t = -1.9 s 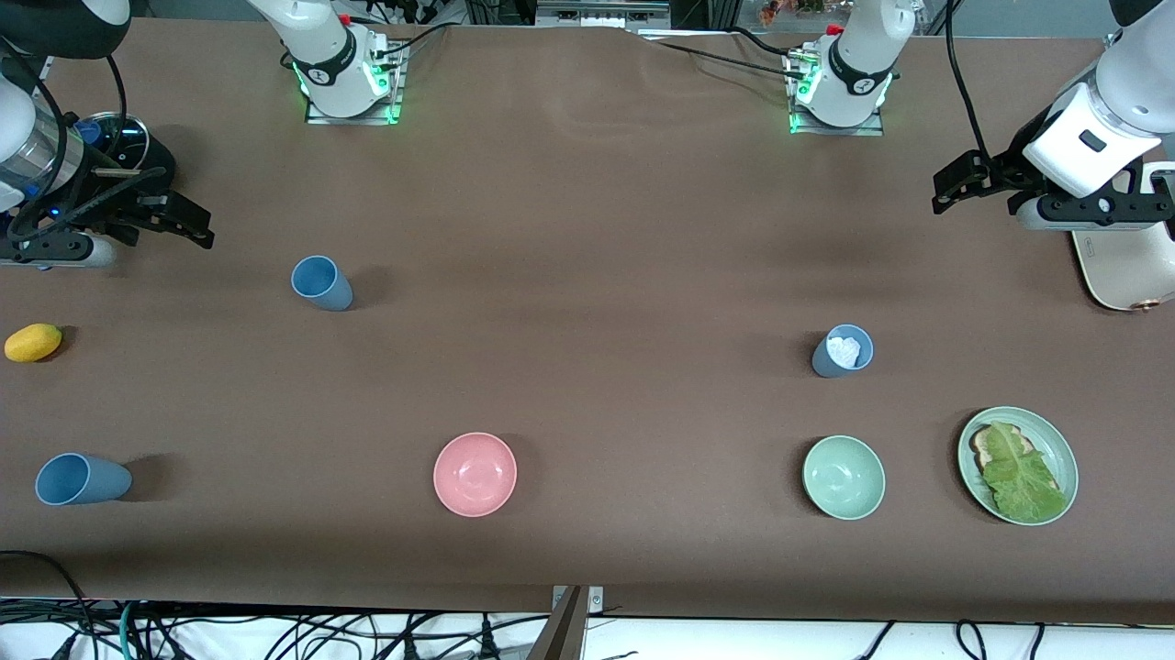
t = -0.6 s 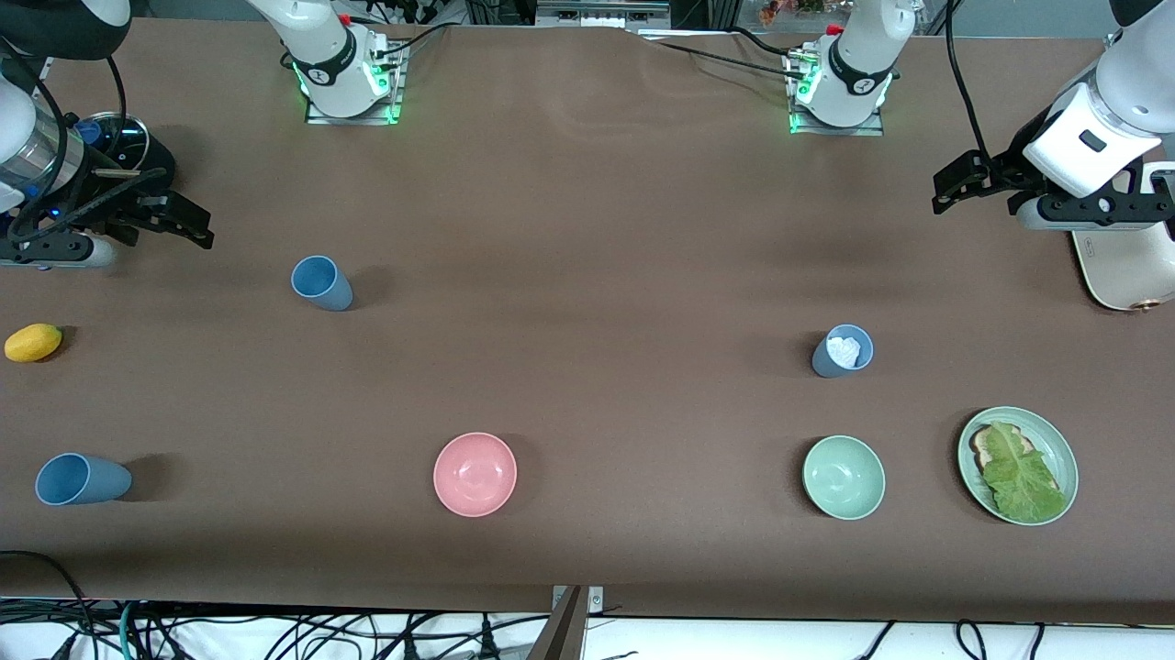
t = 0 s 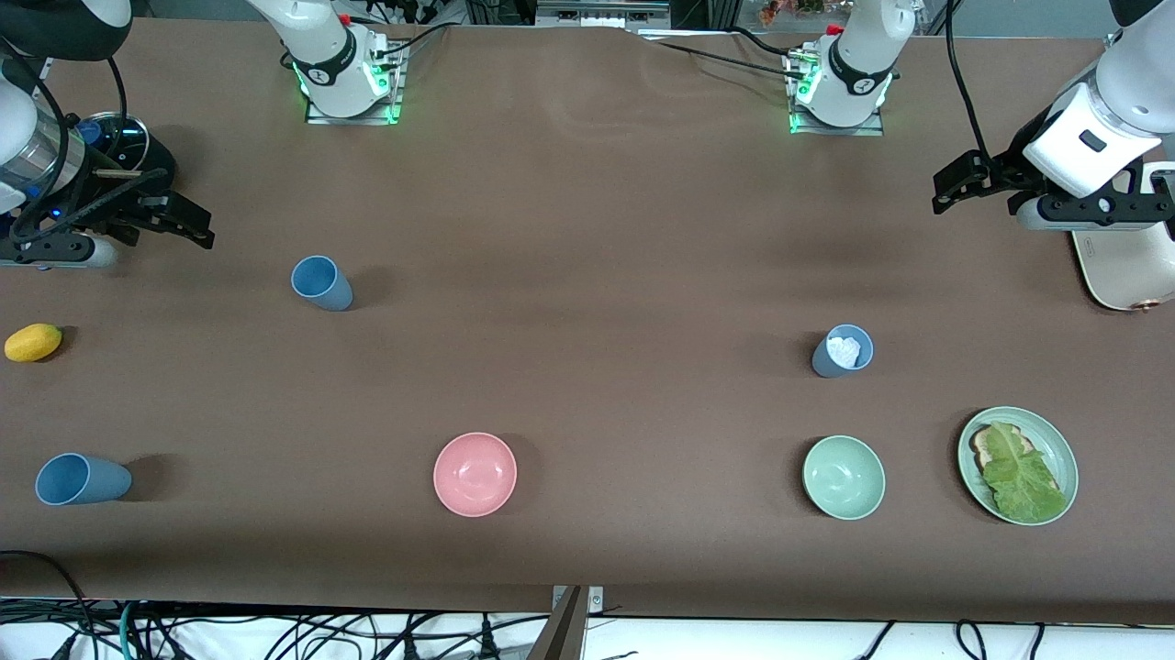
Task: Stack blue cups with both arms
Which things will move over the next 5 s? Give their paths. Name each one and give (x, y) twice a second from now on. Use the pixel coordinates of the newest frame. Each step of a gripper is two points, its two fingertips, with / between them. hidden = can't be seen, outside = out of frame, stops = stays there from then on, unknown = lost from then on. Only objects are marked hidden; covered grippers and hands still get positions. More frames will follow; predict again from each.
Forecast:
blue cup with white inside: (843, 350) (843, 350) (843, 350) (843, 350) (843, 350) (840, 350) (815, 345) (790, 341) (701, 318) (645, 309) (646, 313)
robot's left gripper: (938, 206)/(1007, 207) (938, 206)/(1007, 207) (937, 207)/(1006, 208) (920, 280)/(984, 280) (889, 351)/(945, 353) (849, 355)/(896, 360) (857, 358)/(869, 360) (831, 351)/(833, 352) (716, 318)/(718, 318) (661, 309)/(663, 309) (657, 317)/(678, 314)

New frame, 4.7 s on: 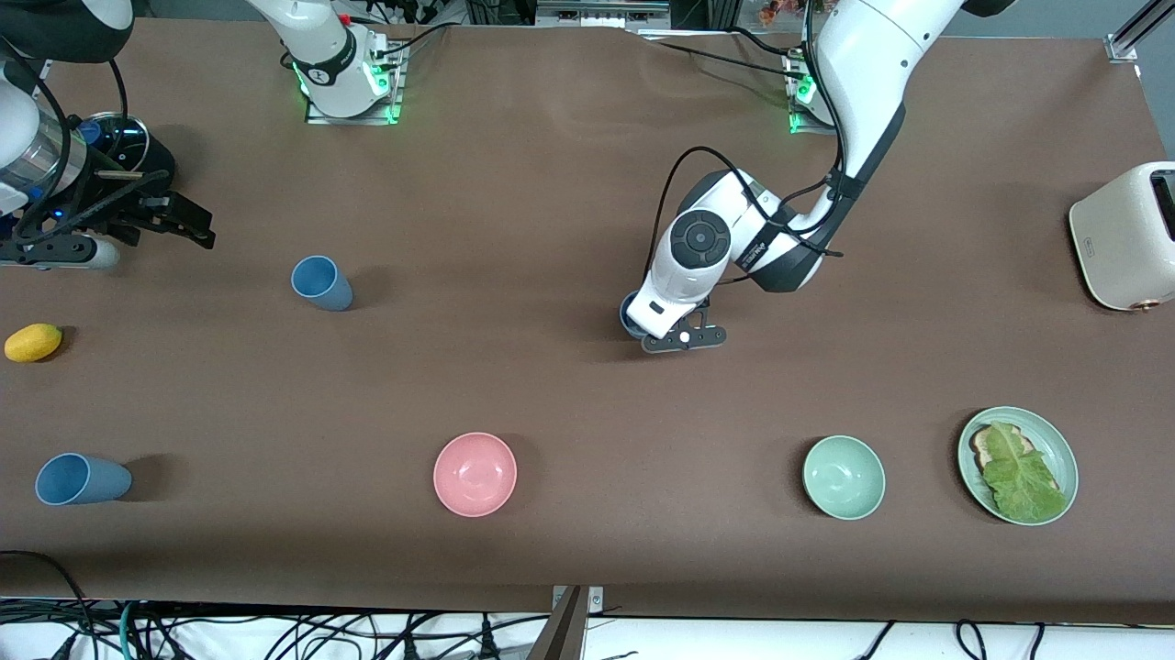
robot's left gripper: (661, 314)/(666, 314) (672, 309)/(711, 302) (756, 302)/(820, 295) (894, 250)/(966, 249) (968, 221)/(1037, 218) stops
robot's right gripper: (140, 240)/(208, 242) (140, 240)/(208, 242) (140, 240)/(208, 242) (139, 239)/(208, 242) (167, 253)/(233, 255) (220, 273)/(277, 275) (257, 251)/(308, 253) (252, 257)/(300, 259) (257, 265)/(305, 267) (257, 274)/(303, 276) (279, 269)/(294, 270)

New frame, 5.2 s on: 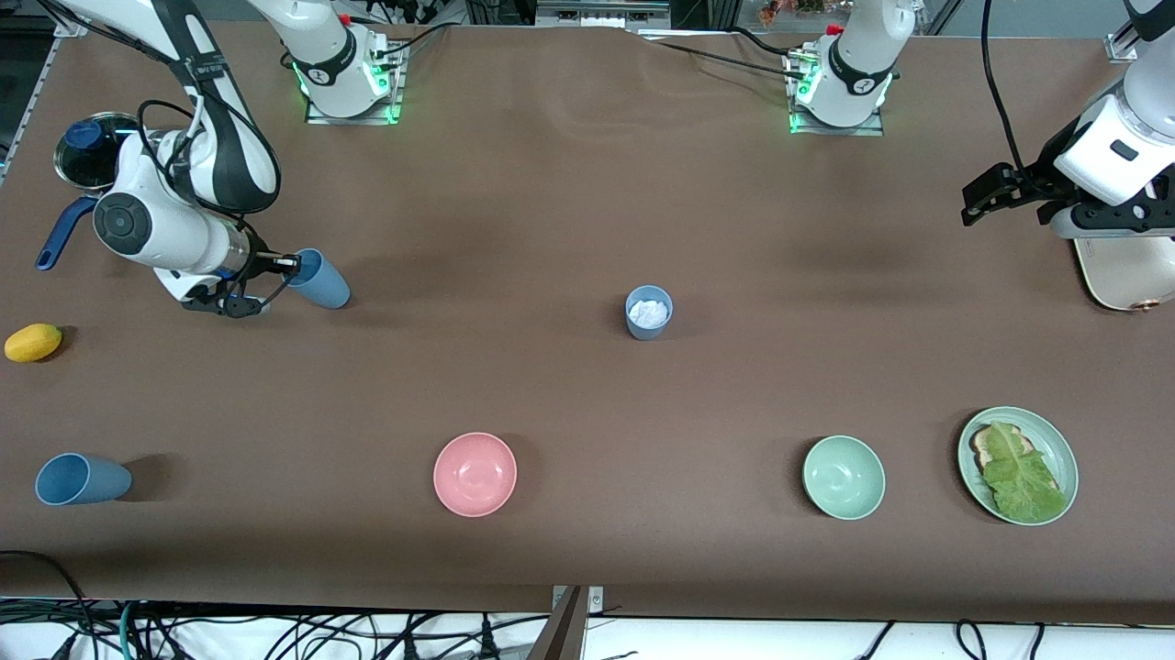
plain blue cup: (318, 279) (356, 280) (394, 280) (500, 286) (584, 286) (632, 283) (645, 287) (650, 286) (651, 294) (650, 304) (650, 304)
robot's right gripper: (284, 268)/(293, 269) (285, 271)/(288, 271) (371, 268)/(374, 269) (497, 272)/(500, 273) (561, 267)/(563, 268) (615, 261)/(617, 263) (629, 262)/(631, 263) (634, 260)/(637, 261) (634, 263)/(637, 265) (625, 264)/(641, 274) (608, 256)/(651, 284)

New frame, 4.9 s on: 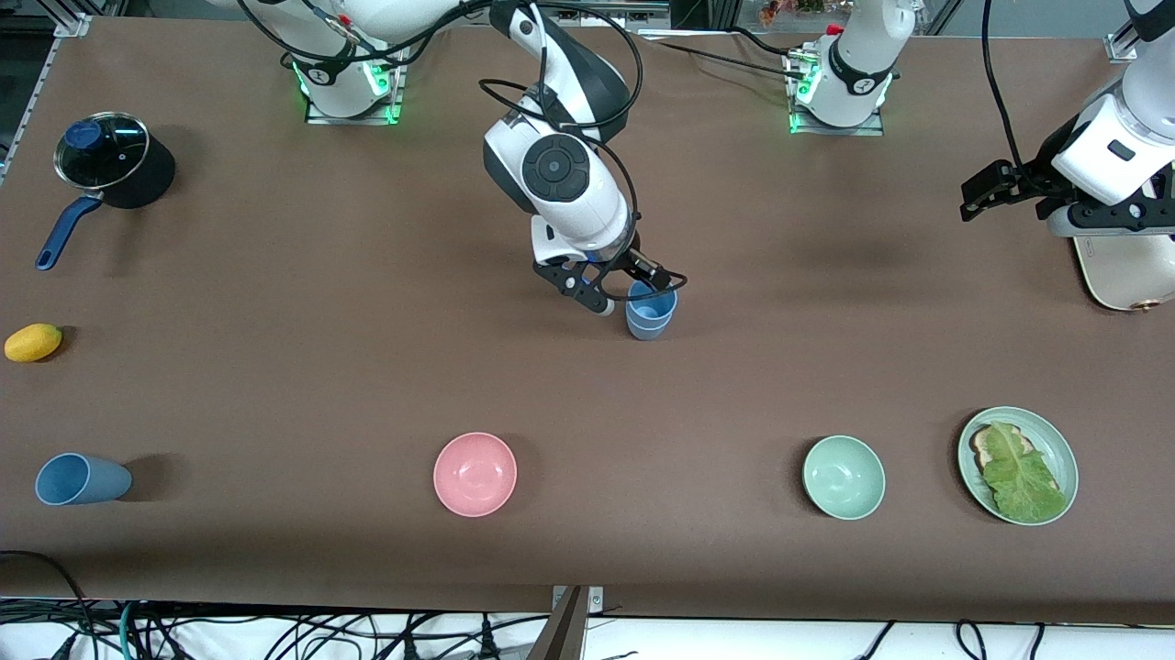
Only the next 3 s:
robot's left gripper: (966, 213)/(1036, 211) (966, 213)/(1035, 211) (965, 212)/(1034, 211) (968, 218)/(1038, 217) (955, 222)/(1027, 229) (929, 219)/(1001, 230) (931, 221)/(1004, 229)
robot's right gripper: (610, 257)/(652, 284) (518, 253)/(571, 275) (409, 269)/(468, 281) (317, 279)/(376, 293) (221, 248)/(282, 263) (159, 213)/(225, 225) (122, 206)/(190, 215)

